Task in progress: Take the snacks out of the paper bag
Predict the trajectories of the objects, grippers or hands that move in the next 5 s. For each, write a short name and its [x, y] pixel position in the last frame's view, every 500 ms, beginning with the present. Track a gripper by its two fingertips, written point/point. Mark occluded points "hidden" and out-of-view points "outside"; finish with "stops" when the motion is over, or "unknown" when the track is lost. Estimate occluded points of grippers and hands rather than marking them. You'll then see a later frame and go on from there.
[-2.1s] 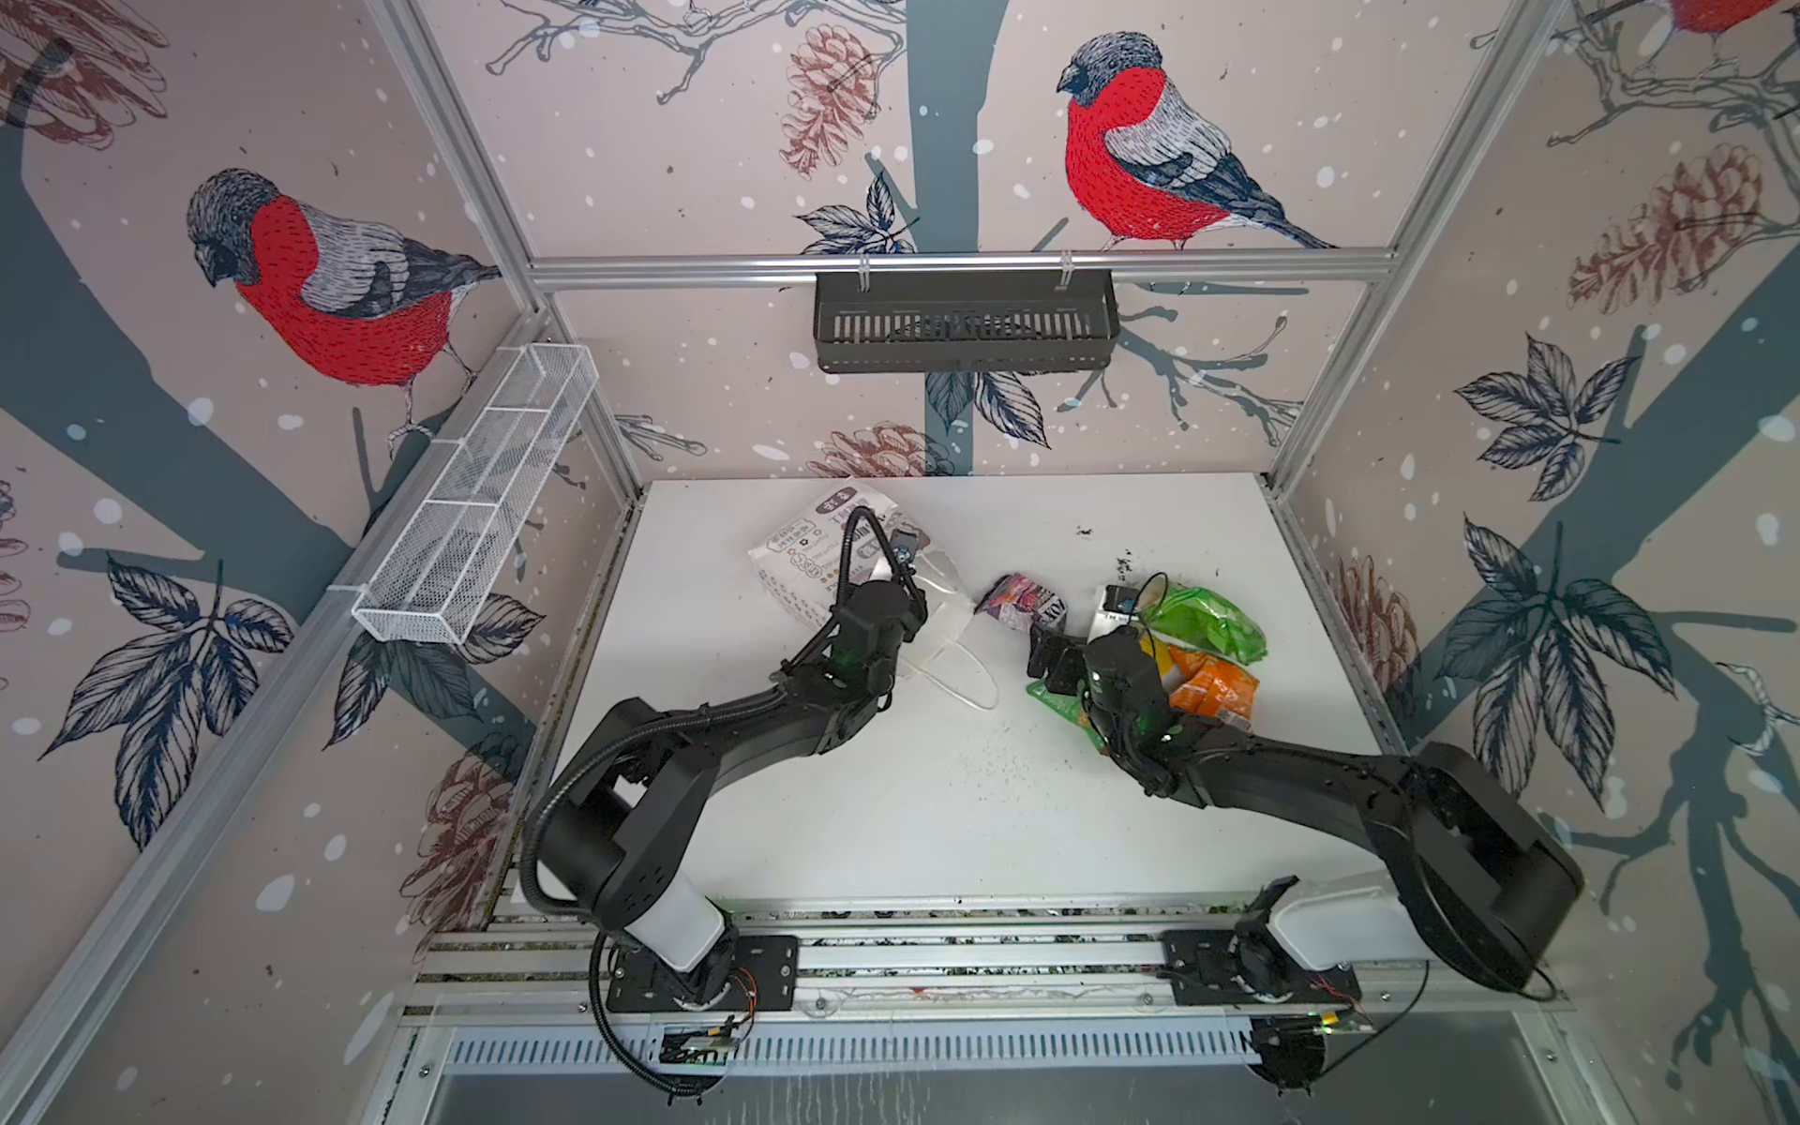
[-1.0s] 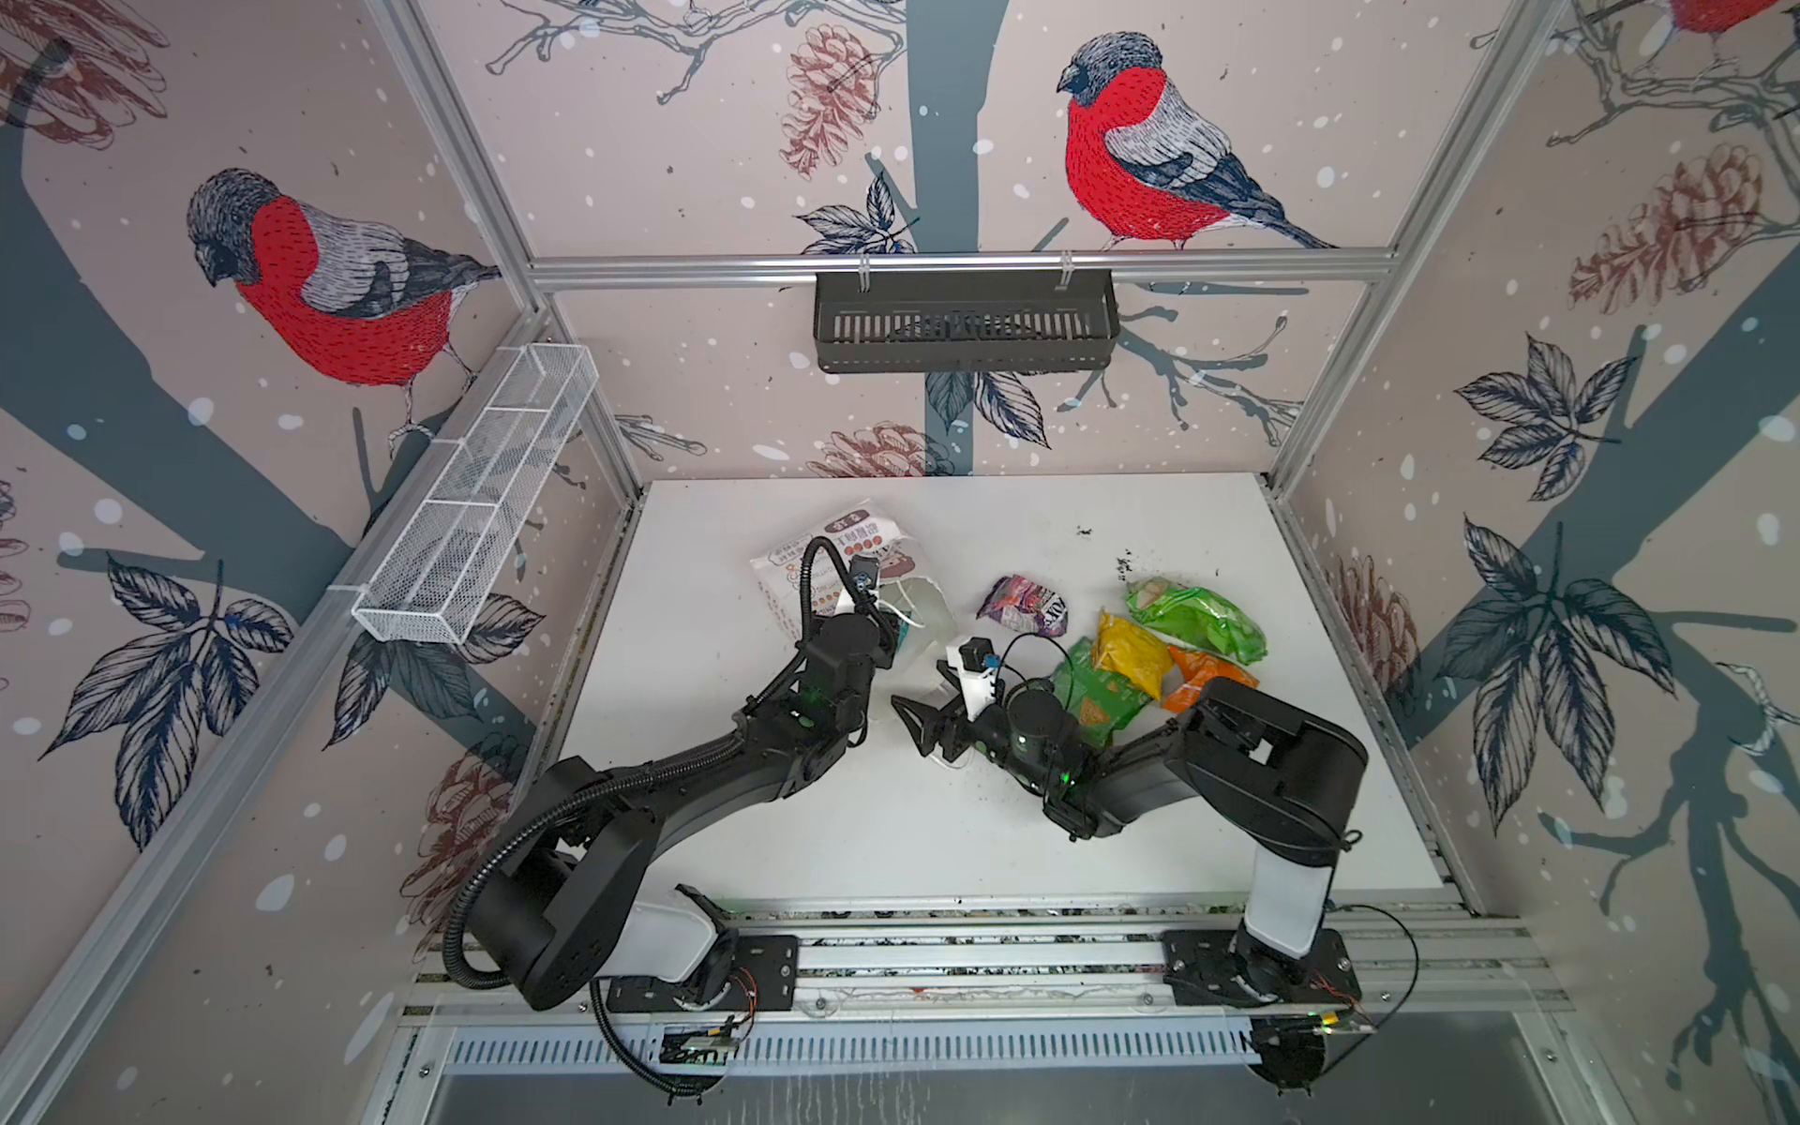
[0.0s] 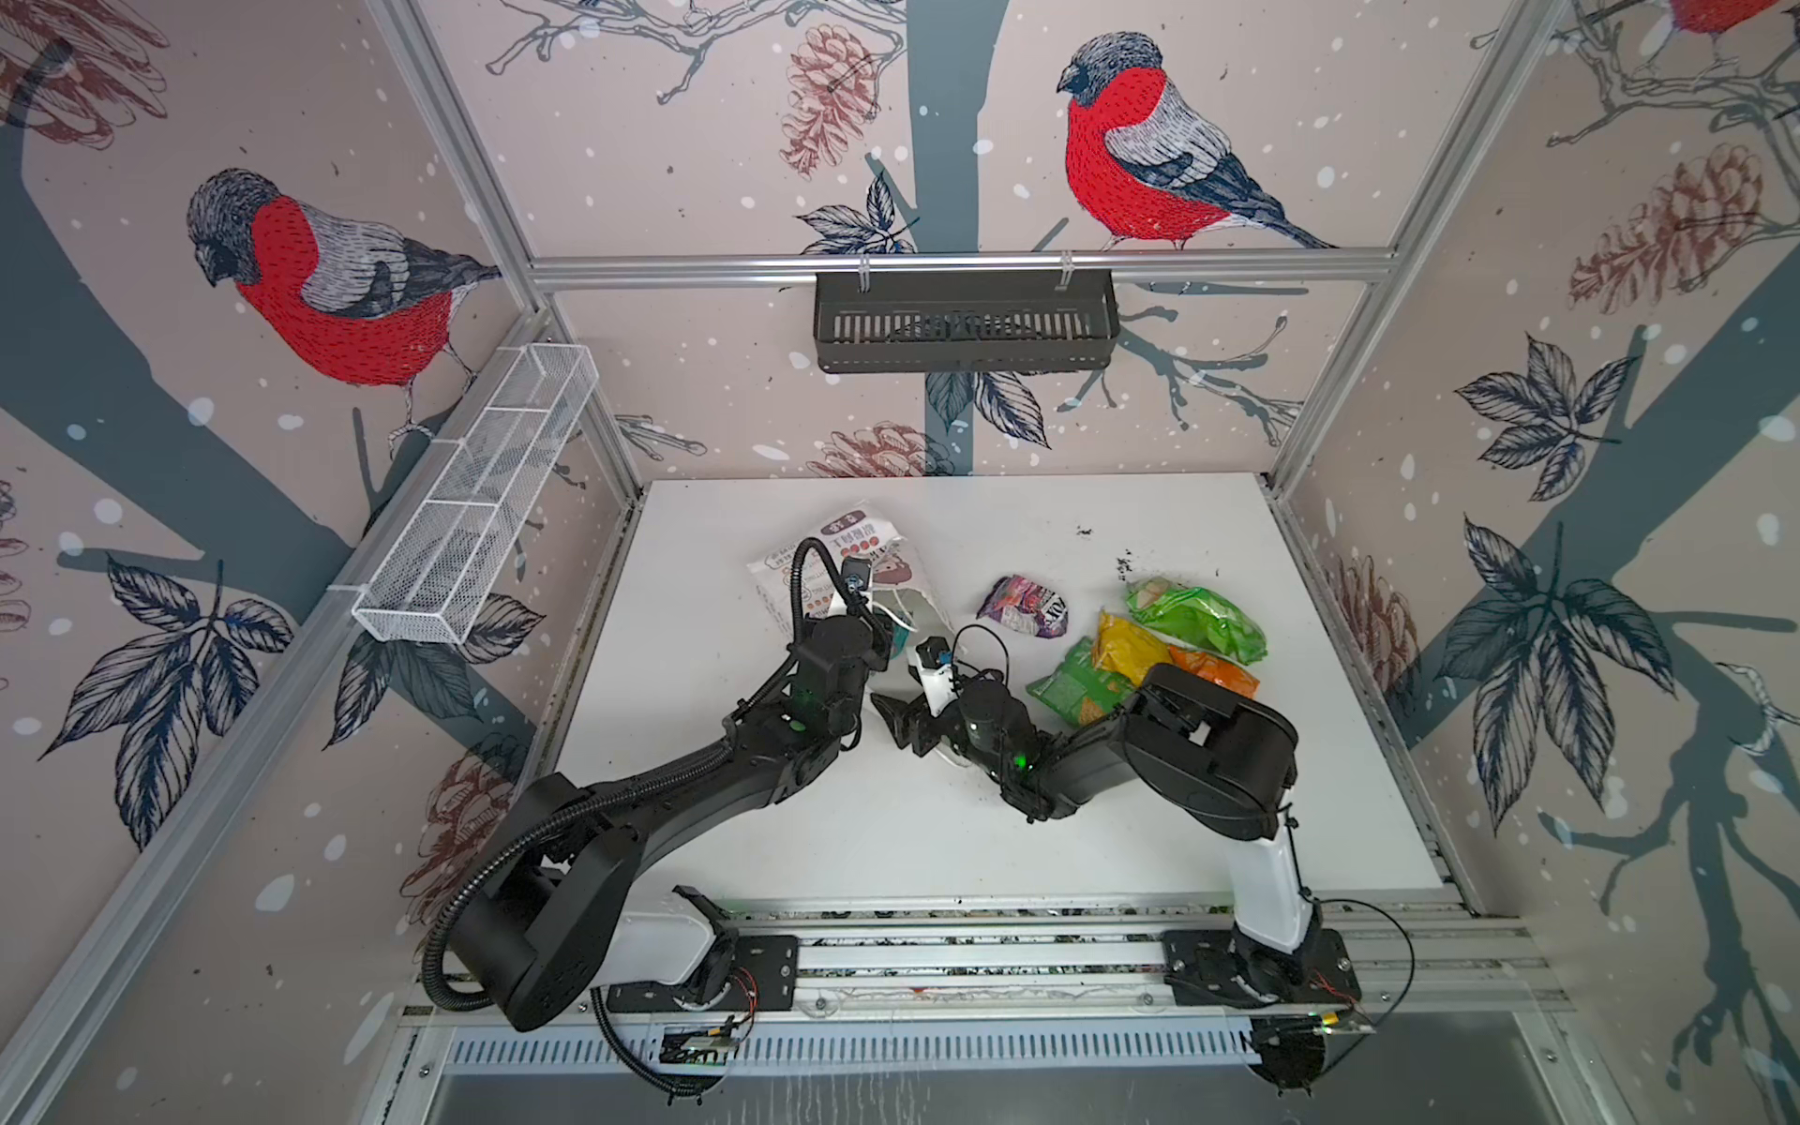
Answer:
teal snack packet: [889, 633] [889, 633] hidden hidden hidden hidden hidden [886, 652] [897, 666] [929, 678] [941, 685]
robot's right gripper: [873, 696]/[908, 670] [874, 687]/[909, 662] [866, 694]/[900, 669] [847, 682]/[882, 657] [844, 669]/[882, 646] [856, 658]/[868, 650] [875, 659]/[877, 658] [904, 666]/[906, 665] [921, 668]/[922, 667] [944, 656]/[946, 655] [967, 645]/[969, 644]

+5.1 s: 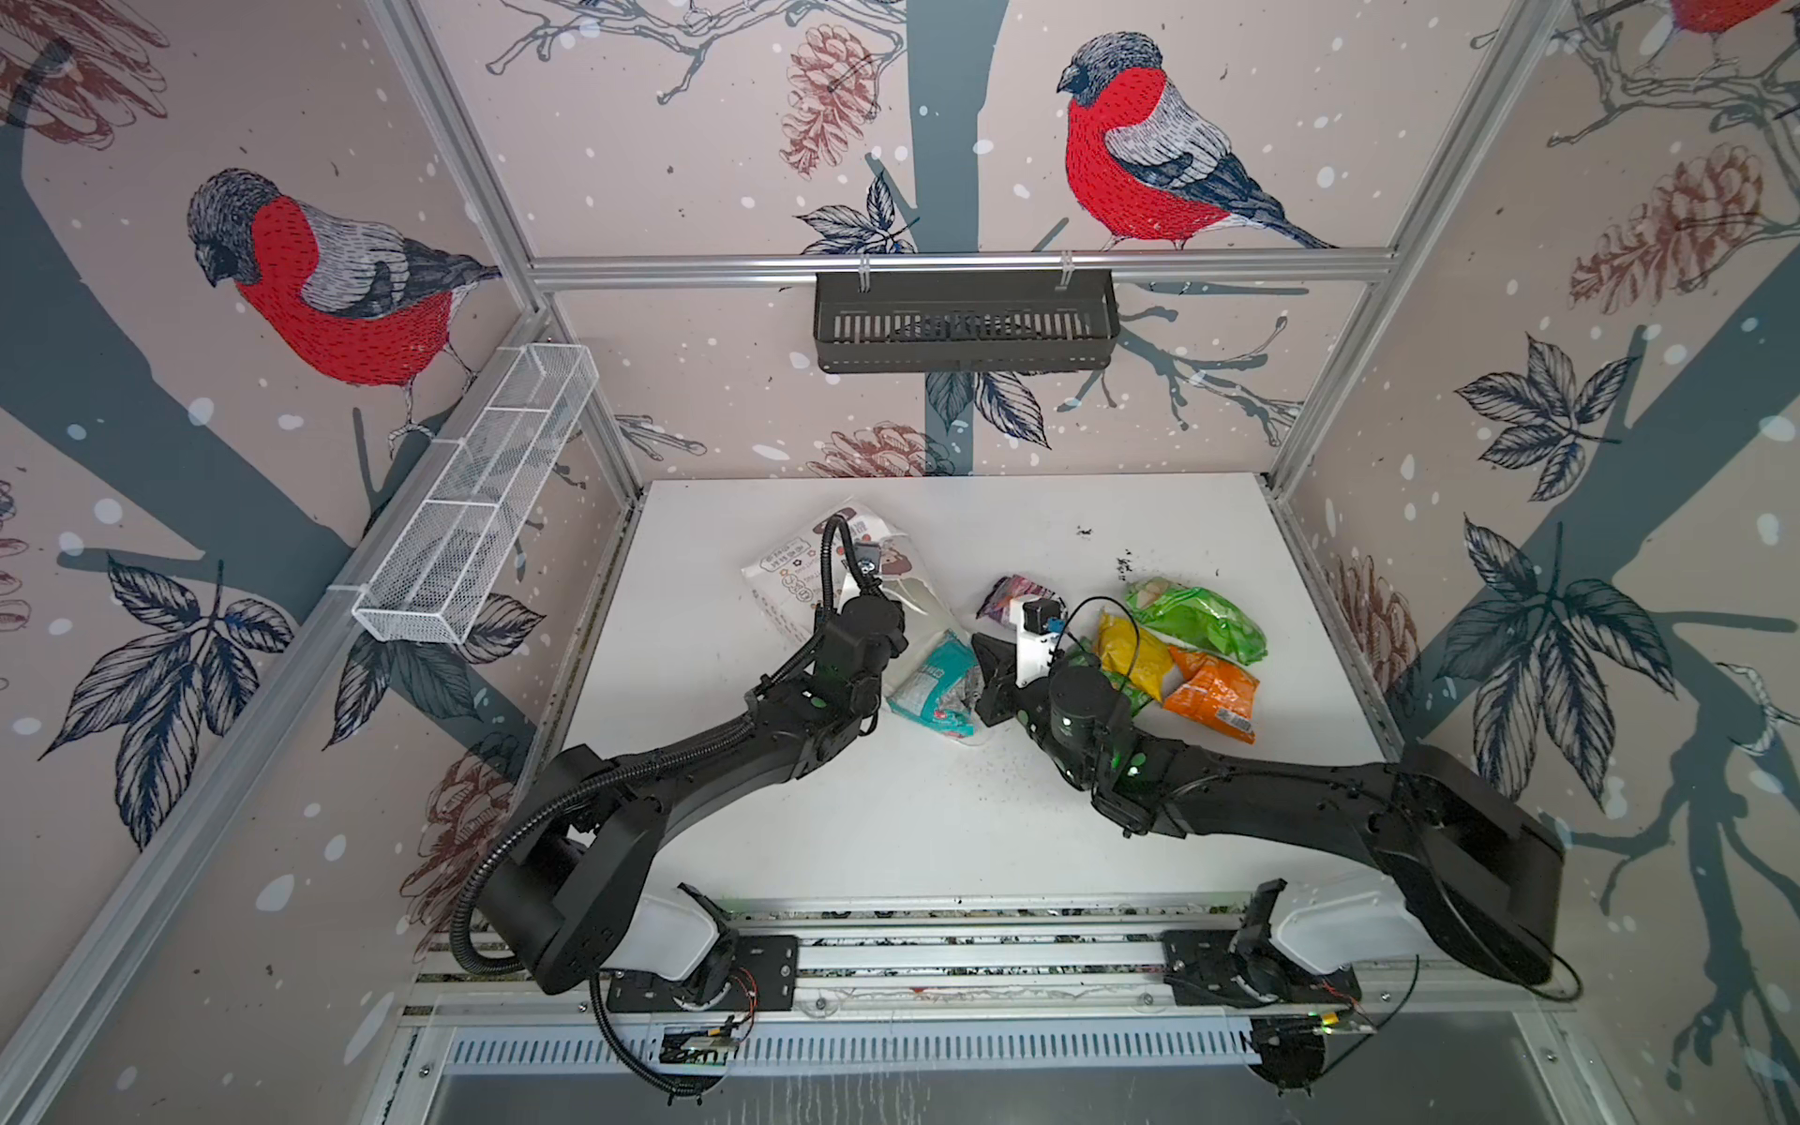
teal snack packet: [942, 686] [938, 684] [935, 681] [961, 668] [1021, 644] [1064, 600] [1072, 601] [1072, 616] stops
purple snack packet: [1021, 605] [1021, 605] [1021, 605] [1021, 605] [1021, 605] [1019, 600] [1002, 589] [987, 582] stops
robot's right gripper: [974, 638]/[976, 637] [923, 699]/[957, 678] [911, 721]/[943, 704] [935, 701]/[937, 700] [1003, 670]/[1005, 670] [1050, 611]/[1053, 611] [1030, 588]/[1058, 594] [1020, 608]/[1075, 612] [947, 704]/[985, 680] [881, 679]/[905, 658] [866, 682]/[892, 663]

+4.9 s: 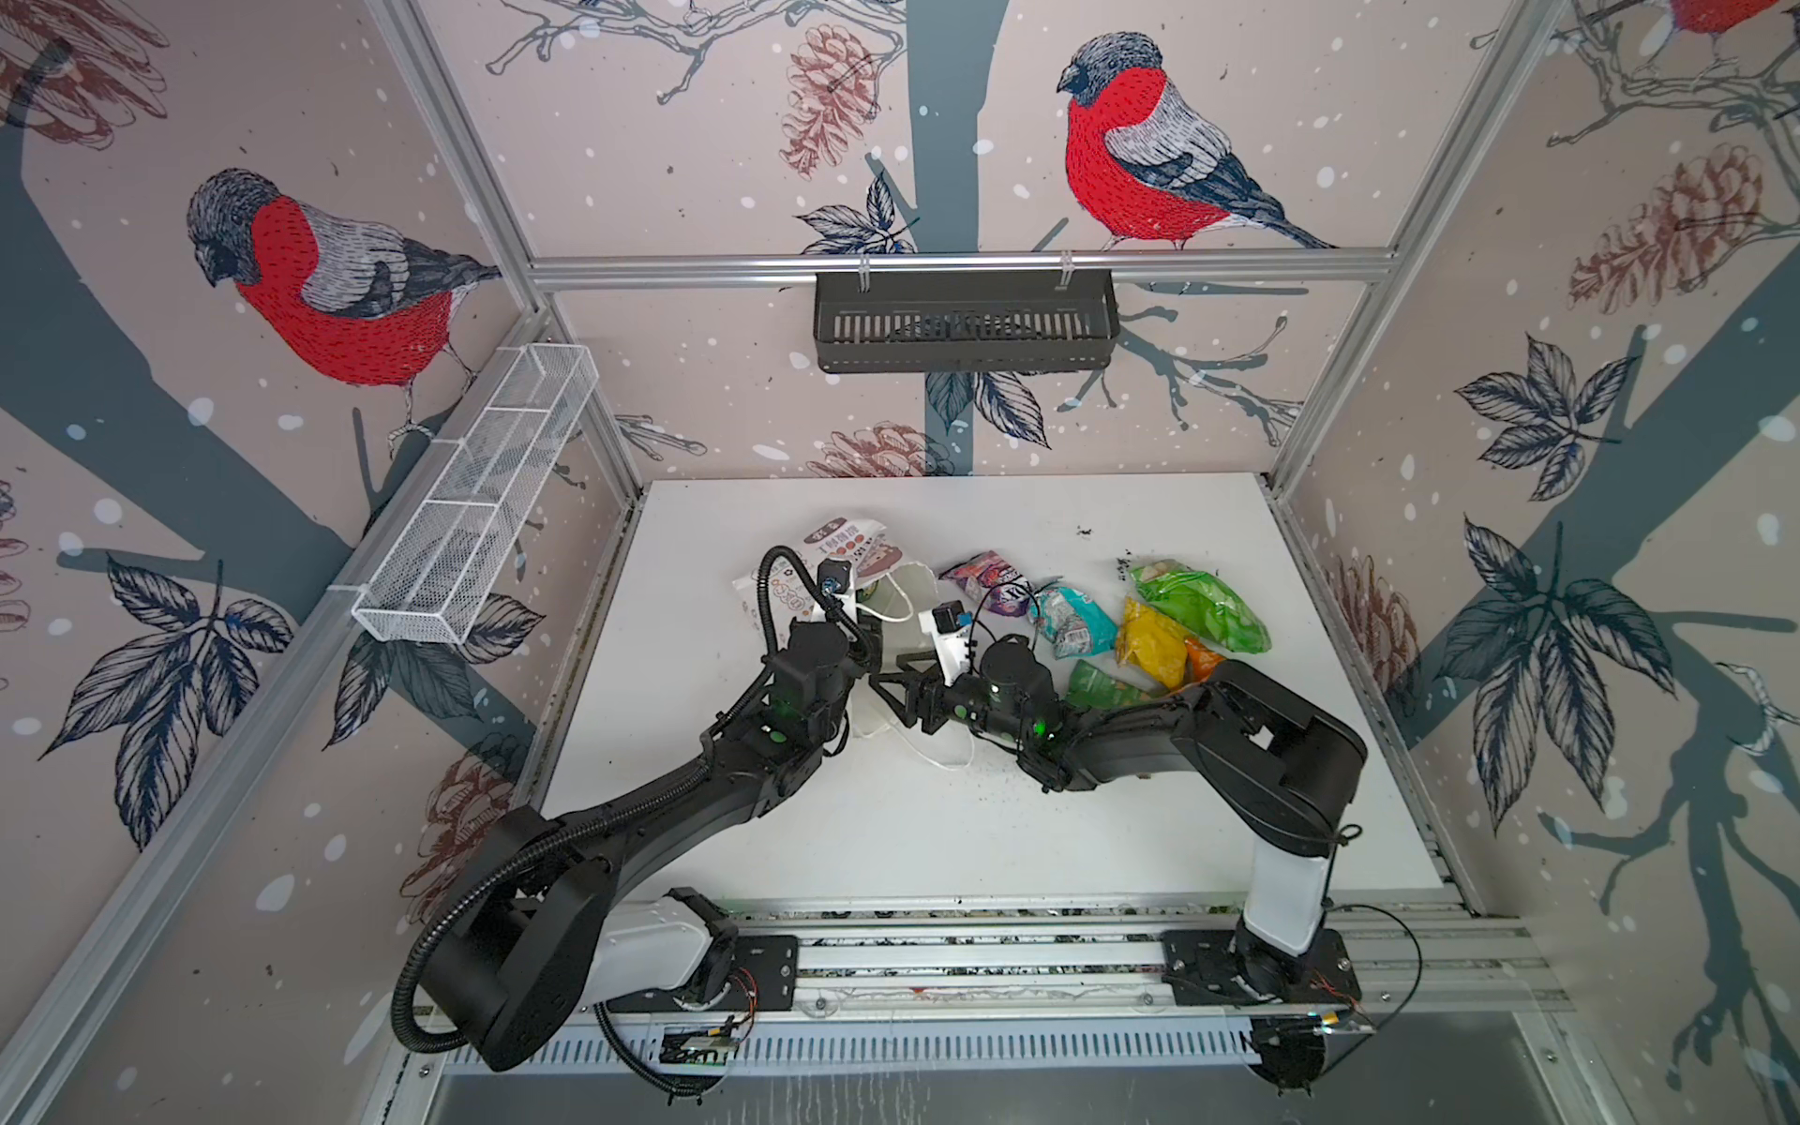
printed paper bag: [847, 616] [847, 616] [847, 619] [849, 616] [853, 616] [848, 618] [836, 618] [818, 616] stops
robot's right gripper: [870, 681]/[895, 663] [858, 683]/[886, 664] [855, 682]/[884, 665] [854, 672]/[880, 657] [846, 672]/[873, 657] [830, 649]/[862, 632] [817, 643]/[851, 628] [799, 658]/[817, 649] [822, 647]/[823, 646] [849, 638]/[851, 638] [817, 649]/[835, 638]

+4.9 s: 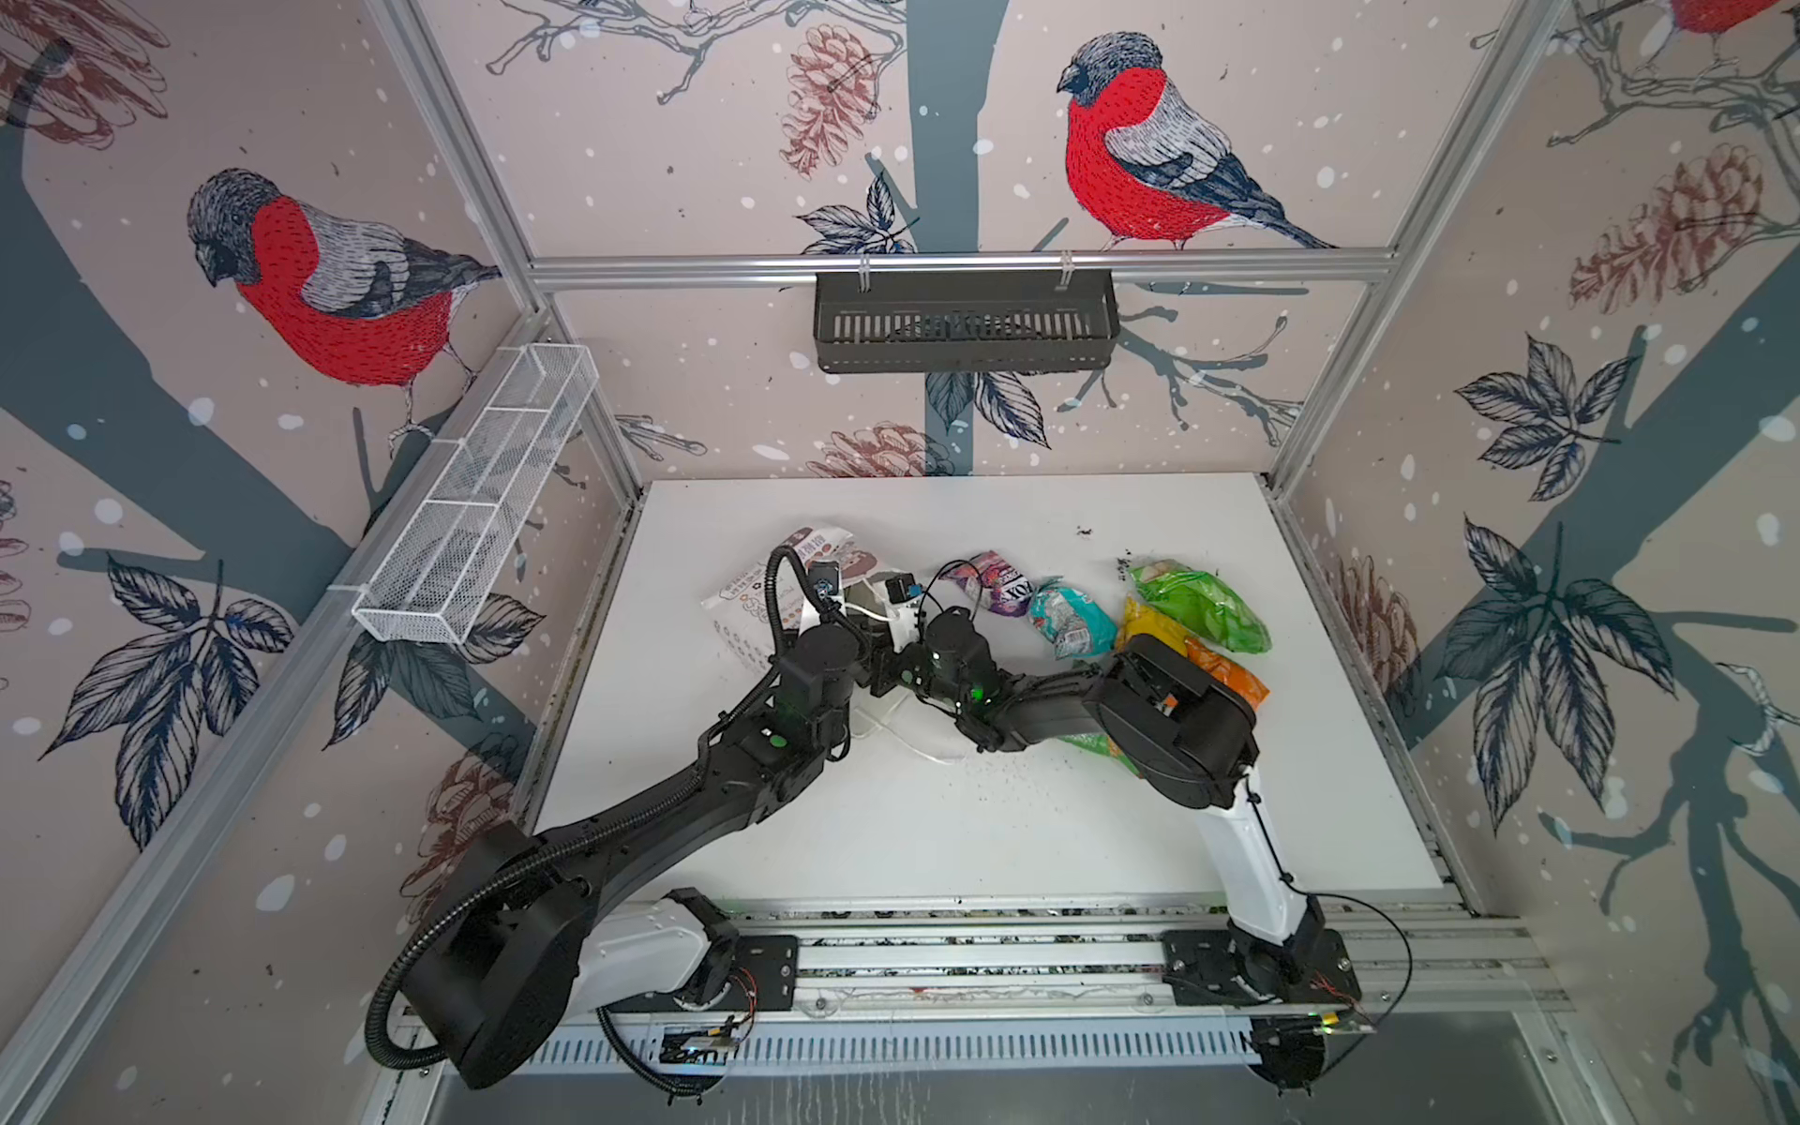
printed paper bag: [810, 616] [808, 616] [805, 616] [800, 618] [791, 622] [777, 628] [771, 630] [769, 633] stops
robot's left gripper: [827, 592]/[829, 592] [828, 595]/[831, 595] [836, 598]/[839, 598] [830, 599]/[833, 599] [801, 607]/[803, 606] [787, 611]/[789, 610] [793, 611]/[796, 611] [783, 618]/[786, 618] [778, 623]/[781, 623] [779, 625]/[781, 625] [801, 608]/[803, 608]
robot's right gripper: [828, 645]/[846, 635] [792, 654]/[812, 642] [783, 663]/[807, 649] [800, 637]/[801, 636] [801, 635]/[818, 626] [763, 670]/[785, 653] [761, 686]/[776, 678] [781, 671]/[783, 670] [810, 650]/[814, 648] [770, 666]/[791, 653] [743, 672]/[756, 663]

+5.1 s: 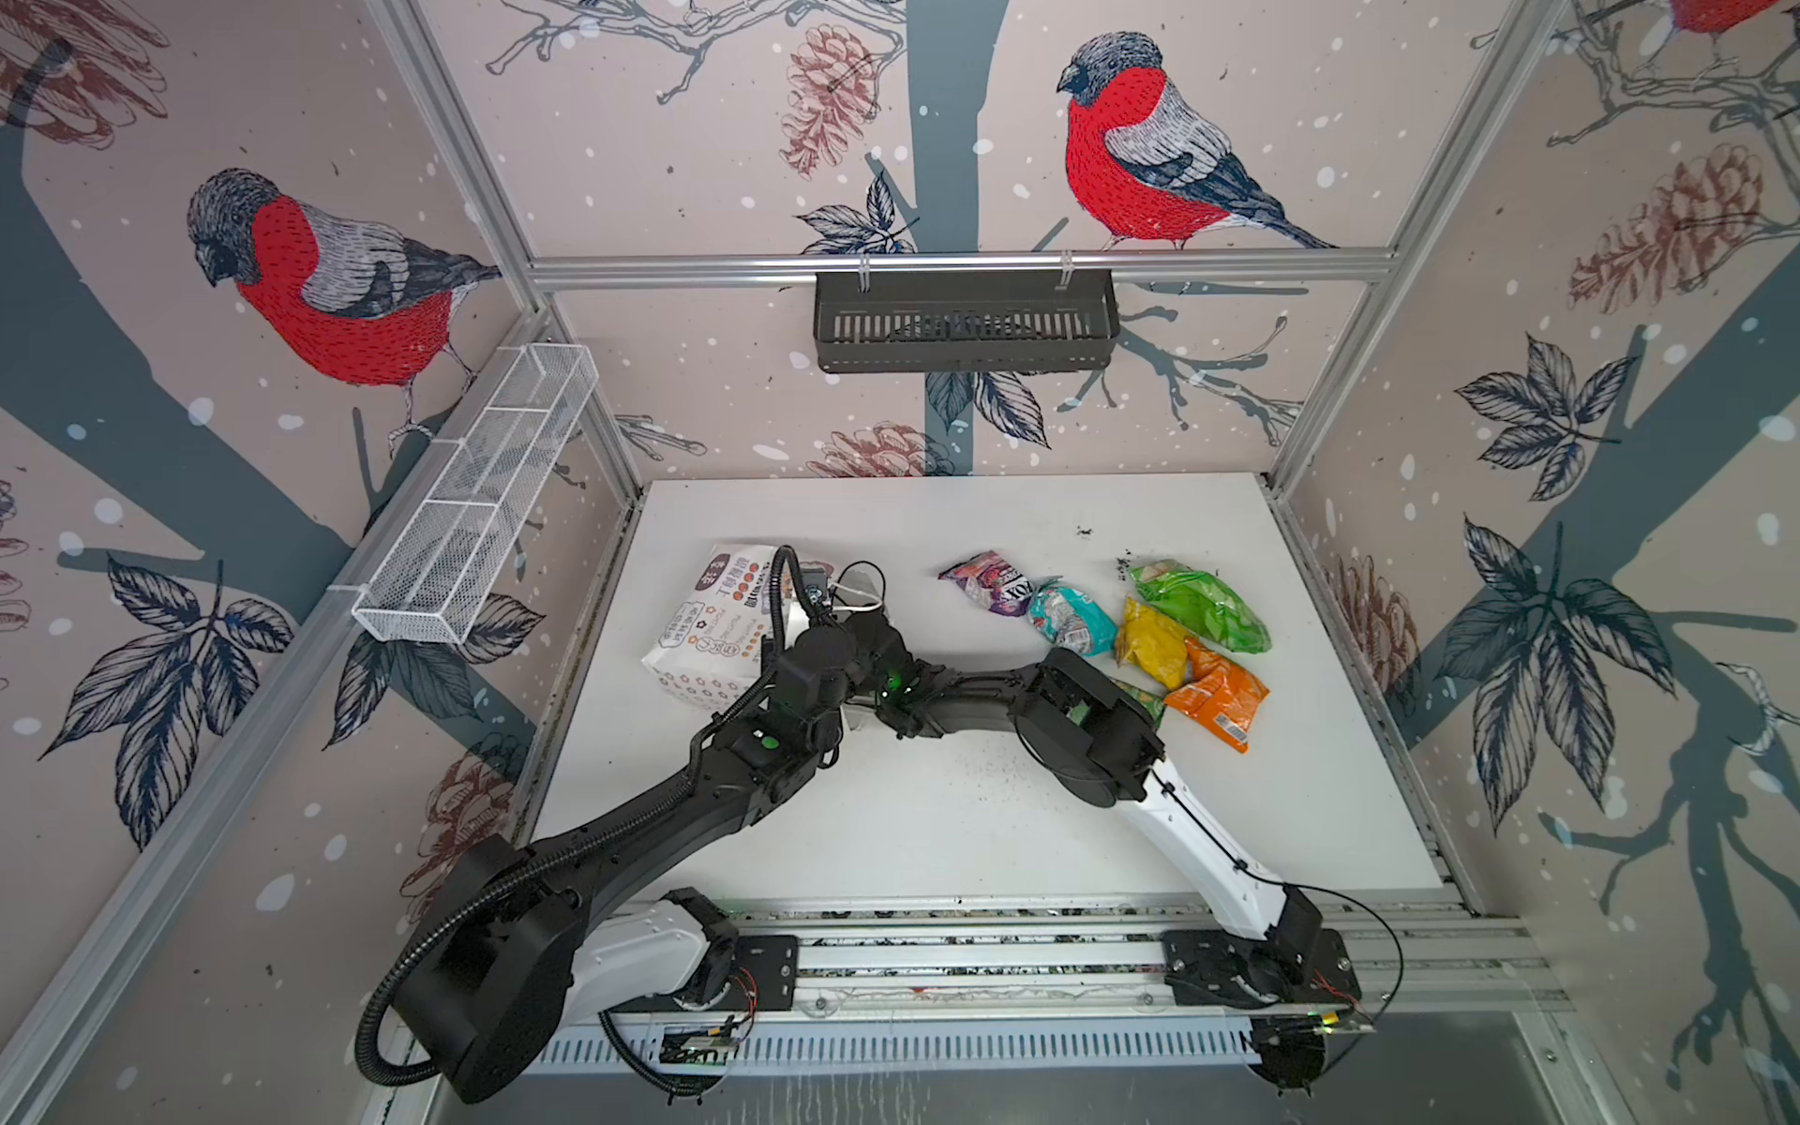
printed paper bag: [757, 630] [770, 627] [773, 627] [771, 619] [788, 591] [863, 564] [877, 581] [865, 586] [866, 588] [876, 592] [884, 597]
yellow-green candy packet: hidden hidden [843, 624] [878, 626] [956, 601] [1033, 614] [1030, 649] [1014, 685] [1012, 705] stops
robot's left gripper: [805, 606]/[807, 606] [801, 605]/[804, 605] [787, 608]/[790, 607] [770, 604]/[773, 603] [797, 571]/[800, 571] [884, 505]/[886, 505] [874, 545]/[877, 546] [839, 553]/[842, 553] [855, 546]/[857, 547] [868, 547]/[870, 548] [875, 550]/[877, 550]
robot's right gripper: [744, 668]/[754, 661] [801, 646]/[802, 646] [849, 629]/[850, 629] [893, 621]/[895, 620] [952, 593]/[954, 593] [1029, 611]/[1031, 611] [1003, 632]/[1046, 637] [957, 661]/[1003, 652] [899, 647]/[944, 628] [855, 659]/[900, 635] [846, 647]/[892, 625]

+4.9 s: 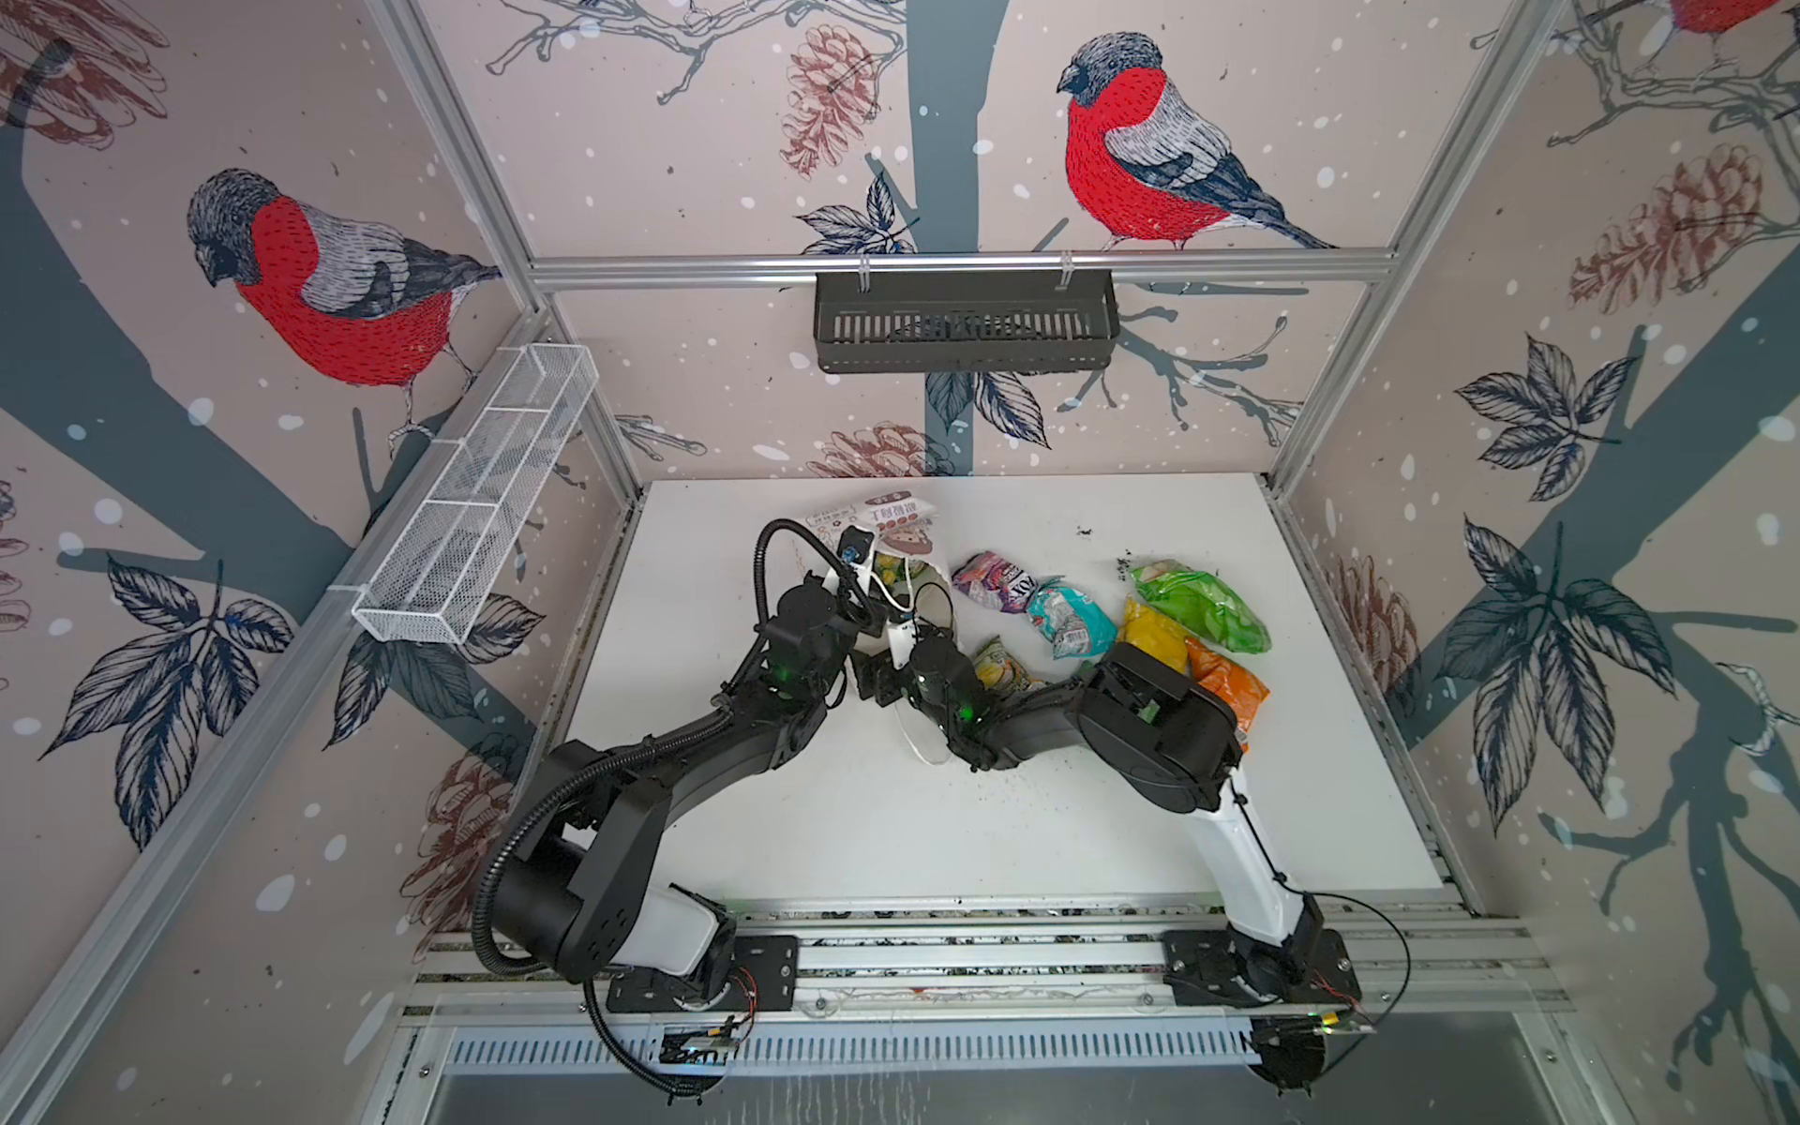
printed paper bag: [883, 596] [888, 599] [892, 602] [882, 598] [877, 598] [883, 599] [903, 597] [925, 596] [910, 581] stops
purple snack packet: [996, 582] [996, 582] [998, 582] [994, 580] [996, 579] [1000, 579] [1008, 577] [1027, 567] stops
robot's left gripper: [874, 550]/[876, 550] [882, 552]/[884, 553] [888, 565]/[891, 566] [889, 569]/[891, 570] [888, 571]/[891, 572] [886, 570]/[888, 571] [891, 550]/[893, 550] [922, 553]/[924, 554] [891, 544]/[893, 545] stops
robot's right gripper: [845, 650]/[890, 627] [849, 632]/[897, 611] [844, 615]/[901, 597] [842, 600]/[898, 591] [869, 598]/[891, 595] [878, 603]/[887, 601] [890, 615]/[899, 613] [917, 626]/[926, 623] stops

